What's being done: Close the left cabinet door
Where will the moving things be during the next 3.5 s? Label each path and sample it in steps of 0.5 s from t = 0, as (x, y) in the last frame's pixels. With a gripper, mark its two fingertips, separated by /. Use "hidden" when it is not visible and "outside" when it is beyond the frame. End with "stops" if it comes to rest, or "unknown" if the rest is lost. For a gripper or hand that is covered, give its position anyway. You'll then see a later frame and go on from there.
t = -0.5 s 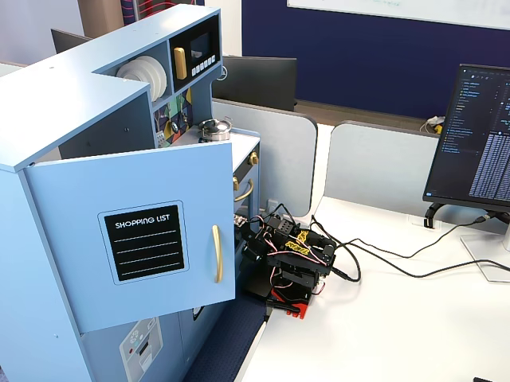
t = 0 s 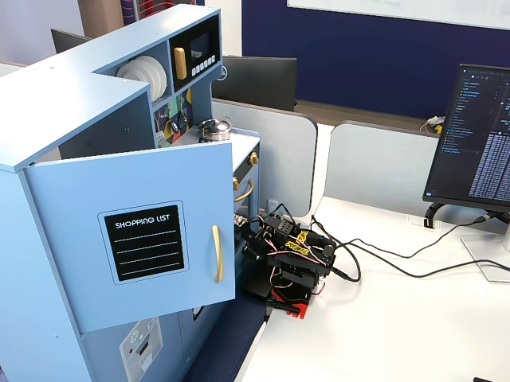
blue cabinet door with shopping list: (140, 234) (140, 234) (140, 234) (135, 230) (122, 220) (109, 210) (104, 206) (106, 207)
black robot gripper: (238, 269)/(241, 273) (244, 296)/(251, 300) (249, 322)/(261, 327) (241, 327)/(254, 333) (211, 300)/(220, 307) (182, 272)/(187, 280) (196, 264)/(200, 271) (240, 268)/(243, 272)

